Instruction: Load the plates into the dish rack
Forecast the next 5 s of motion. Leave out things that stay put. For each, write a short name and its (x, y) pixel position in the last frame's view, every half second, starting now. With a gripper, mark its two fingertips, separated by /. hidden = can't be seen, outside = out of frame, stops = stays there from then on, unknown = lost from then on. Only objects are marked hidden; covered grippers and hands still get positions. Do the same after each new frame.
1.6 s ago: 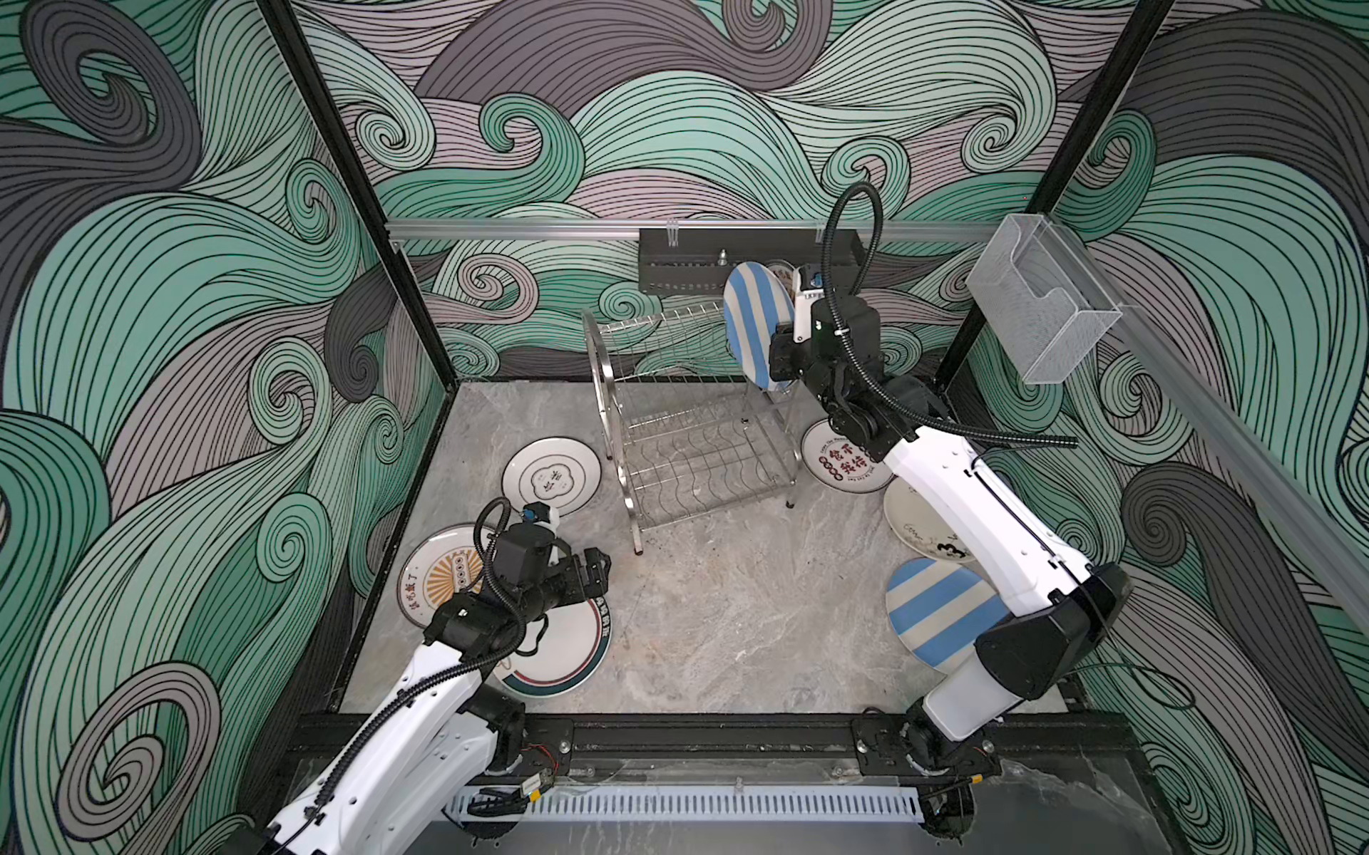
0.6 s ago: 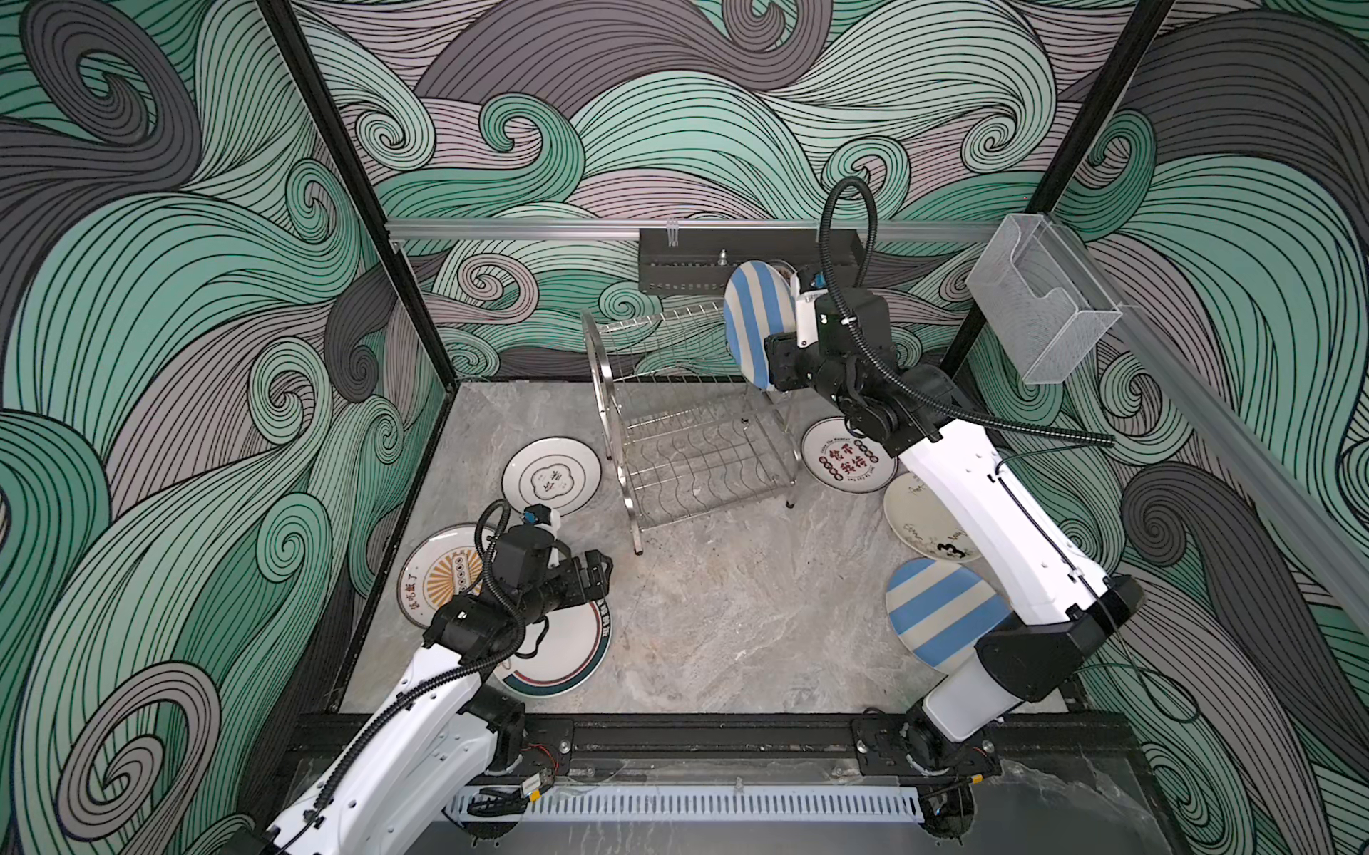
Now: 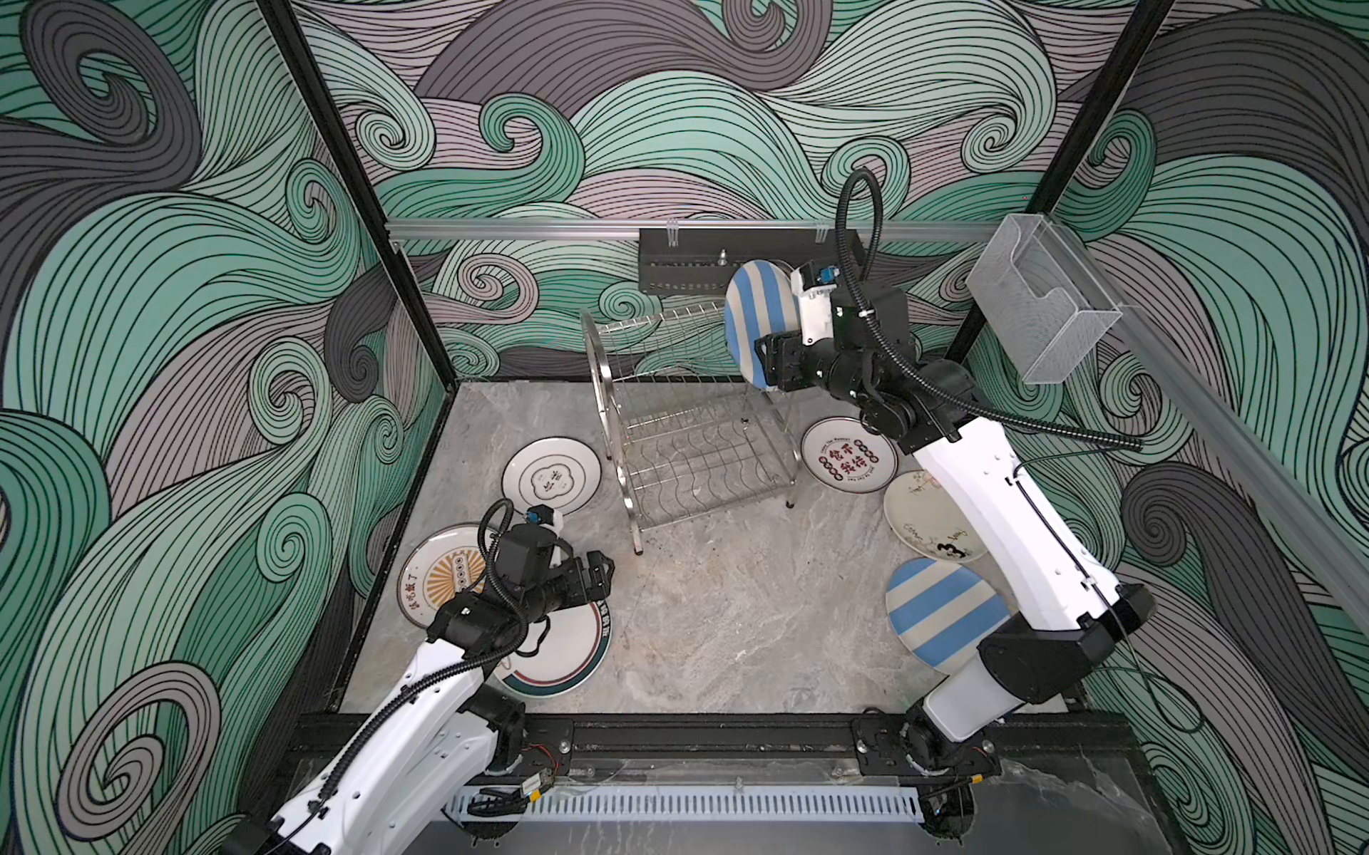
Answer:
robot's right gripper: (759, 344)/(800, 337) (779, 299)/(825, 290) (752, 306)/(795, 295) (760, 299)/(805, 287) (766, 297)/(813, 286) (763, 305)/(809, 294) (758, 306)/(803, 295) (759, 305)/(798, 296) (747, 316)/(787, 305) (745, 333)/(784, 320) (761, 339)/(780, 332)

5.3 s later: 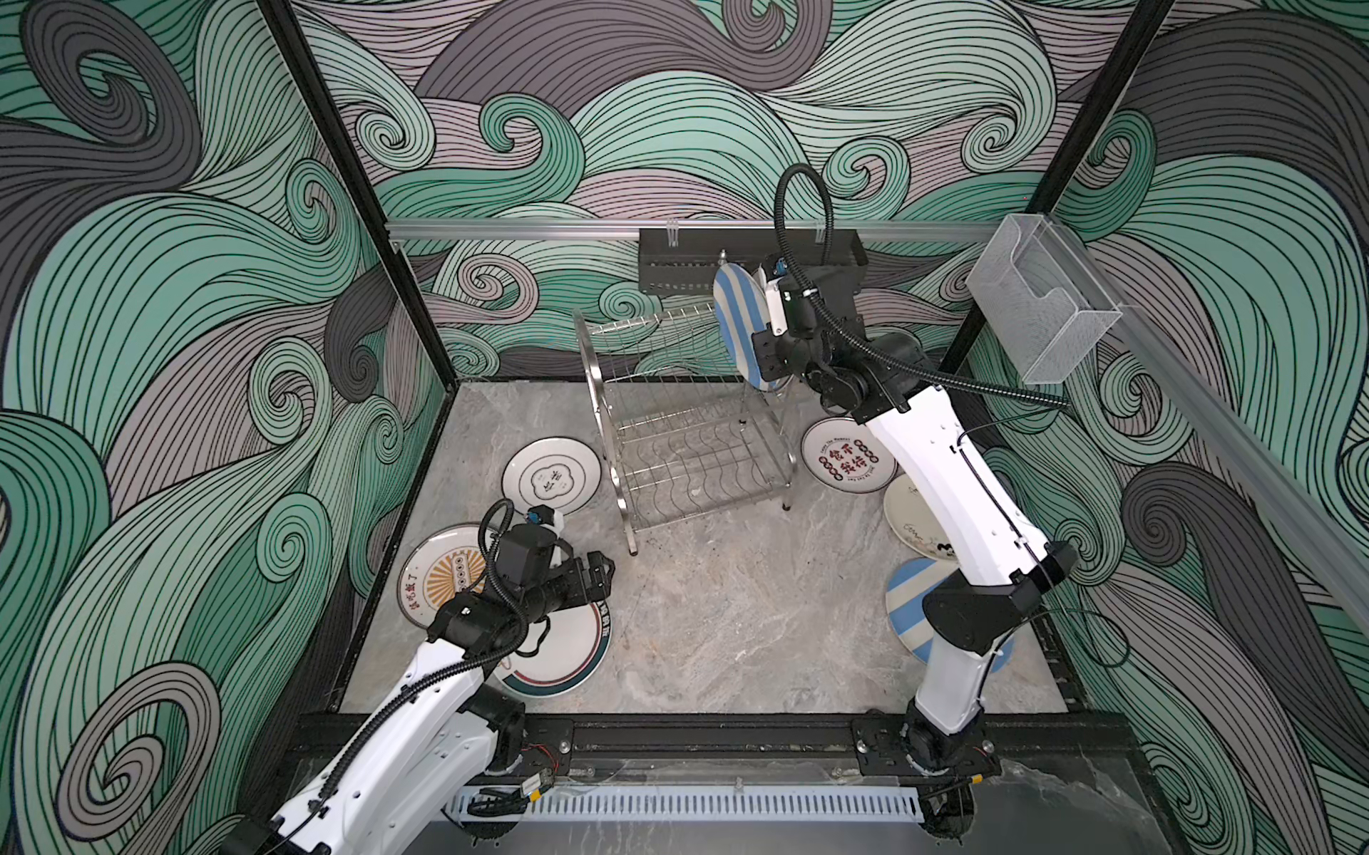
white plate with teal and red rim: (550, 637) (550, 637) (550, 637) (550, 637) (550, 637) (550, 637) (550, 637) (550, 637) (553, 635) (578, 626) (605, 617)
robot's left gripper: (565, 574)/(613, 564) (569, 574)/(616, 564) (572, 575)/(618, 566) (572, 575)/(619, 566) (572, 575)/(618, 566) (572, 576)/(618, 567) (568, 598)/(614, 585) (579, 621)/(626, 609) (597, 619)/(643, 612) (624, 613)/(669, 612) (671, 600)/(714, 606)
robot's right gripper: (772, 332)/(775, 331) (781, 316)/(783, 315) (793, 313)/(796, 313) (783, 329)/(785, 329) (778, 333)/(780, 333) (771, 334)/(793, 332) (750, 355)/(801, 342) (759, 567)/(794, 545) (755, 588)/(790, 575) (760, 590)/(796, 580) (765, 581)/(803, 577)

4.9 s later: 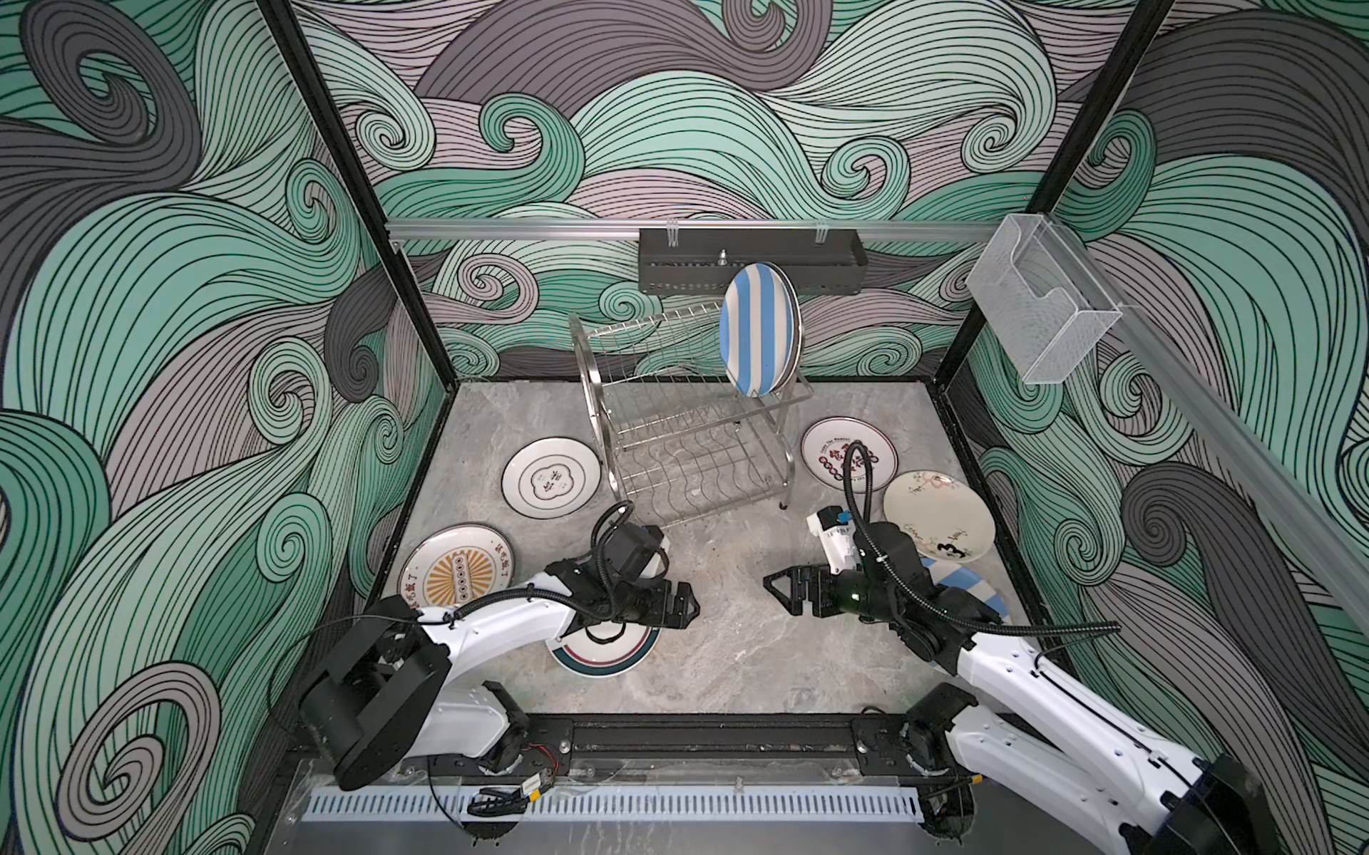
white plate with teal and red rim: (601, 618) (616, 613) (616, 613) (618, 613) (627, 613) (635, 616) (642, 620) (678, 559) (718, 488) (757, 417) (751, 339)
robot's left gripper: (655, 606)/(699, 609) (656, 573)/(703, 582) (545, 582)/(593, 565) (557, 606)/(602, 588) (575, 611)/(618, 595) (581, 615)/(622, 599) (588, 617)/(628, 603) (586, 579)/(629, 567) (590, 559)/(634, 550) stops
robot's right gripper: (765, 583)/(804, 577) (738, 600)/(770, 600) (680, 597)/(712, 594) (665, 603)/(692, 600) (663, 605)/(681, 603) (675, 610)/(681, 610) (688, 609)/(690, 609) (735, 591)/(737, 591) (809, 543)/(811, 543) (820, 419)/(822, 419) (803, 338)/(806, 338)

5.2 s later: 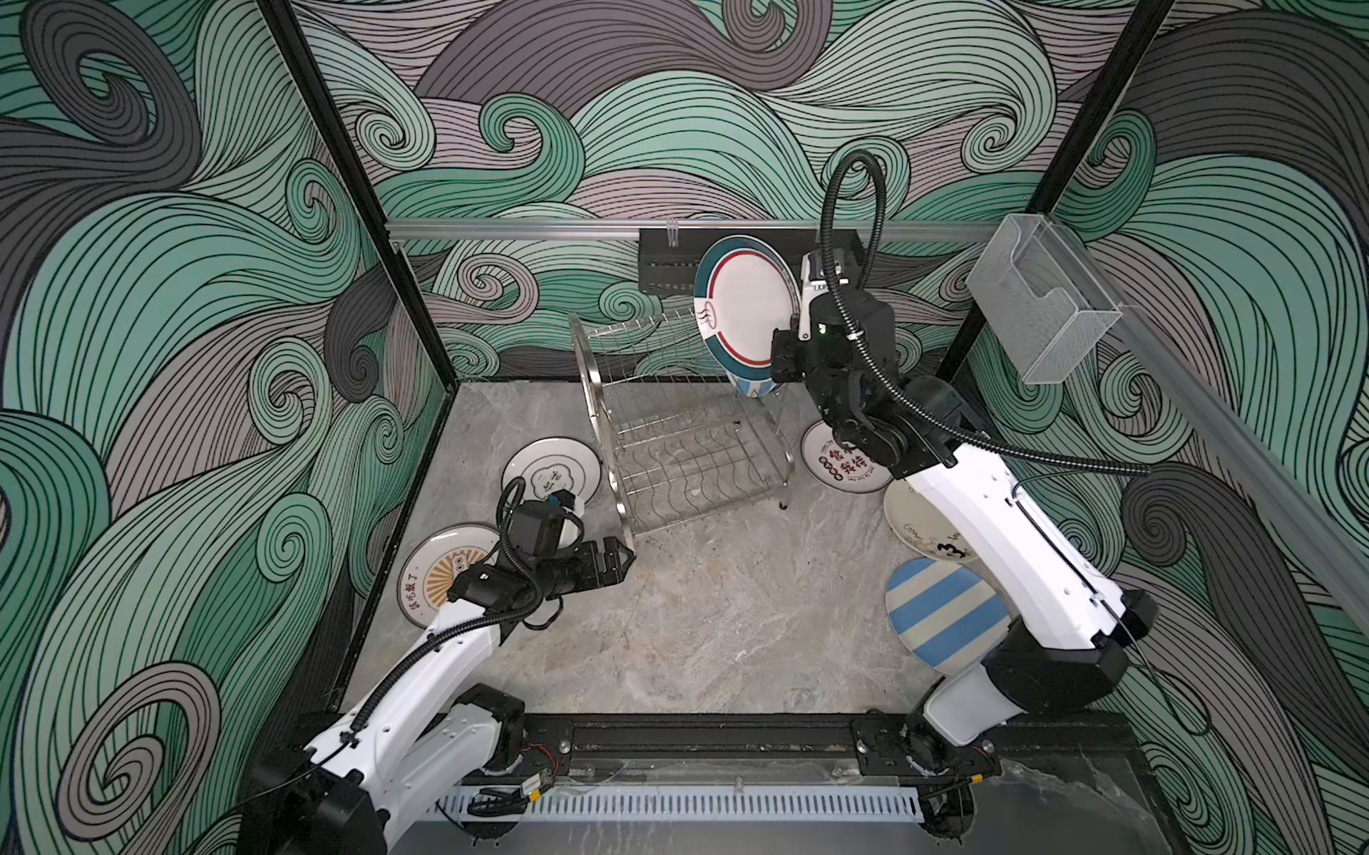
robot's left gripper: (589, 564)/(634, 555) (586, 566)/(630, 557) (584, 565)/(628, 557) (583, 565)/(627, 556) (581, 566)/(626, 557) (580, 566)/(625, 557) (579, 567)/(624, 558) (560, 566)/(609, 554) (527, 559)/(580, 542) (499, 573)/(549, 548) (500, 570)/(546, 541)
robot's right gripper: (796, 318)/(800, 318) (793, 322)/(796, 322) (791, 318)/(794, 318) (772, 330)/(775, 330) (771, 327)/(775, 327) (764, 335)/(767, 335) (748, 337)/(771, 336) (726, 333)/(773, 325) (791, 419)/(853, 394) (772, 565)/(810, 541) (769, 584)/(799, 559)

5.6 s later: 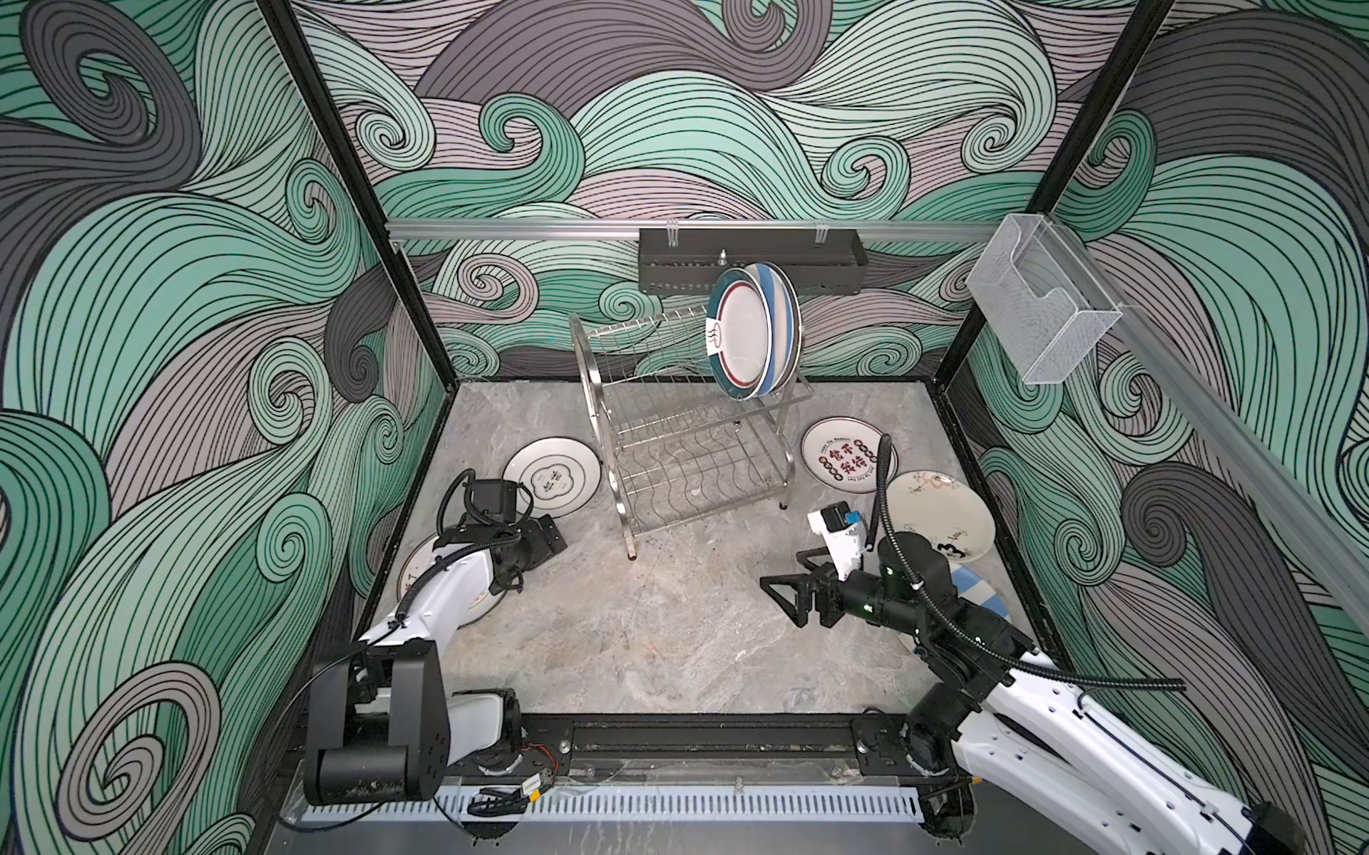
orange sunburst plate: (456, 575) (456, 575) (469, 575) (503, 573) (535, 586) (560, 603) (586, 620) (586, 620) (590, 620) (602, 620) (612, 621)
robot's left gripper: (512, 566)/(556, 537) (495, 579)/(540, 549) (516, 578)/(556, 546) (548, 598)/(583, 565) (581, 609)/(617, 578) (617, 613)/(657, 587) (638, 596)/(682, 577) (524, 583)/(568, 552) (527, 601)/(569, 569) (548, 602)/(587, 572) (556, 605)/(595, 577)
robot's right gripper: (761, 582)/(795, 558) (752, 582)/(783, 558) (745, 579)/(776, 558) (733, 577)/(761, 560) (735, 581)/(764, 564) (736, 582)/(765, 564) (729, 582)/(756, 570) (680, 615)/(705, 609) (639, 609)/(663, 605) (639, 610)/(657, 608) (654, 611)/(658, 611)

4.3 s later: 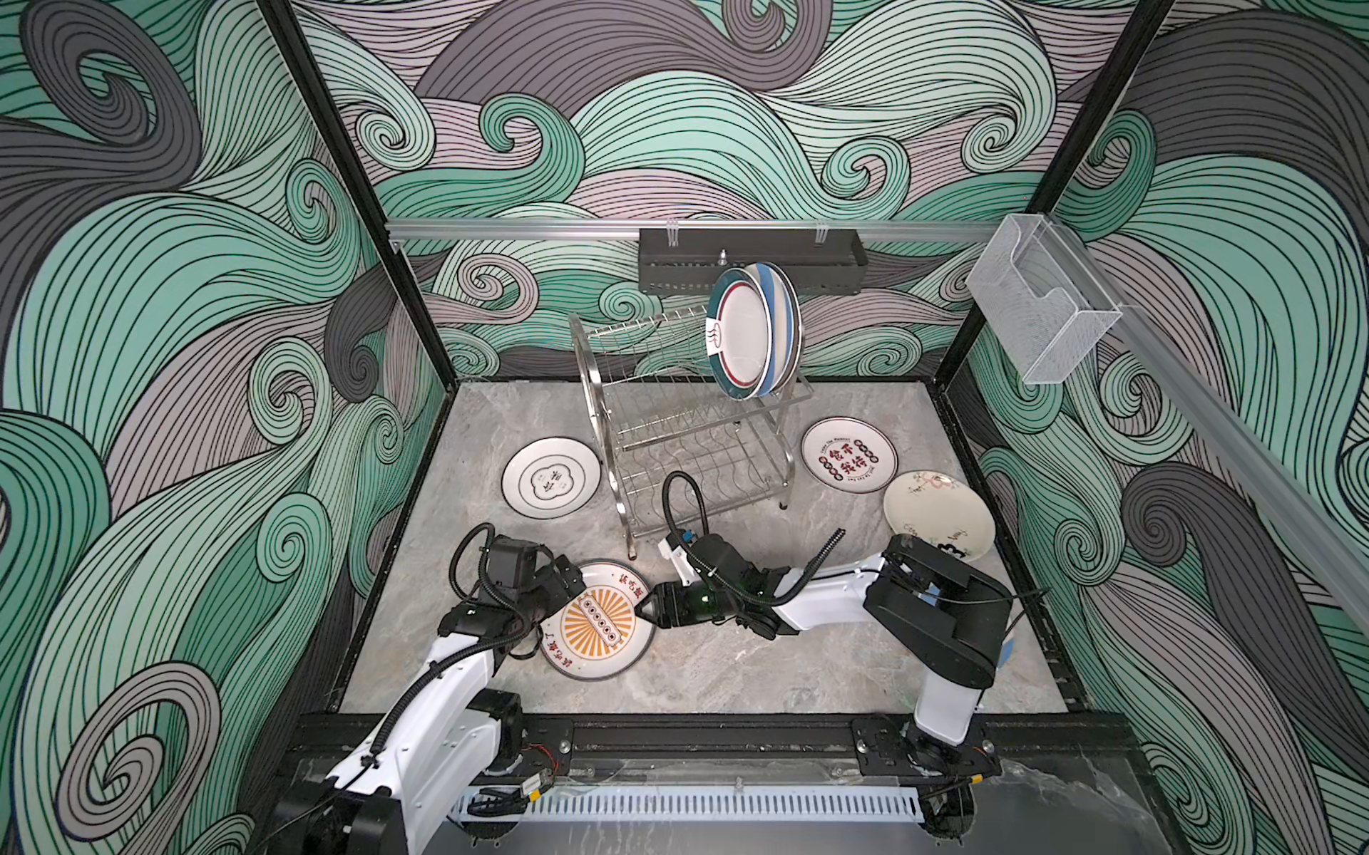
orange sunburst plate: (597, 620) (610, 620) (618, 622) (652, 618) (723, 541) (721, 423) (728, 322) (726, 310) (718, 315) (717, 327) (717, 331)
robot's left gripper: (540, 601)/(580, 570) (555, 604)/(593, 574) (560, 598)/(599, 571) (562, 550)/(603, 530) (564, 514)/(609, 502) (569, 518)/(613, 509) stops
robot's right gripper: (637, 612)/(658, 609) (649, 610)/(658, 609) (663, 609)/(665, 609) (698, 606)/(700, 606) (774, 535)/(776, 535) (781, 417)/(784, 417) (781, 309)/(784, 308) (764, 312)/(767, 311) (762, 312)/(765, 311) (746, 322)/(749, 321) (746, 325)/(750, 325)

